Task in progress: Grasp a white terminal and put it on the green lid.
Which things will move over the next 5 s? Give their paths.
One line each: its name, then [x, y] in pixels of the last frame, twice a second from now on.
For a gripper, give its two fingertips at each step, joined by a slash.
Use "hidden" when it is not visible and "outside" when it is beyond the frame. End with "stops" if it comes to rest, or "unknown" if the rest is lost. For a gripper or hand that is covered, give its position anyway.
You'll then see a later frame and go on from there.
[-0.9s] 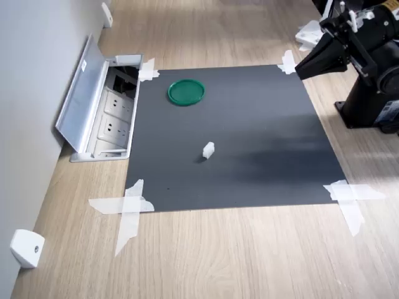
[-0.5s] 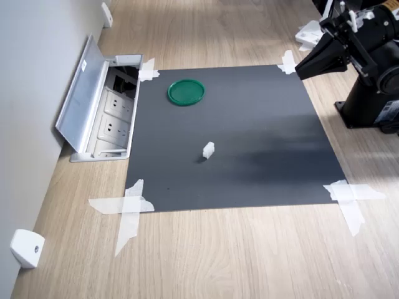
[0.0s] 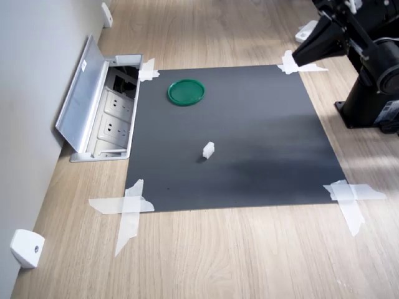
black gripper: [293, 55]/[298, 65] [299, 67]/[308, 73] [252, 52]/[283, 65] [217, 84]/[253, 98] [207, 122]/[240, 134] [207, 140]/[238, 152] [202, 138]/[233, 151] [196, 137]/[226, 149] [193, 141]/[221, 153] [191, 145]/[219, 156] [191, 148]/[216, 156]

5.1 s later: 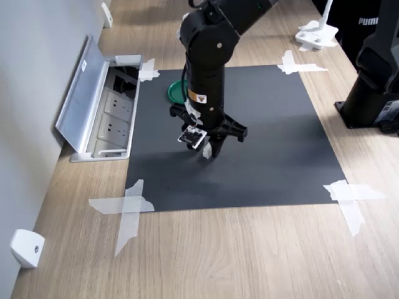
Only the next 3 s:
white terminal: [208, 150] [203, 123] [188, 66] [185, 76] [189, 84] stops
black gripper: [191, 148]/[215, 156] [198, 124]/[207, 128] [186, 67]/[193, 70] [182, 77]/[190, 80] [175, 67]/[188, 76] [165, 6]/[175, 19] outside

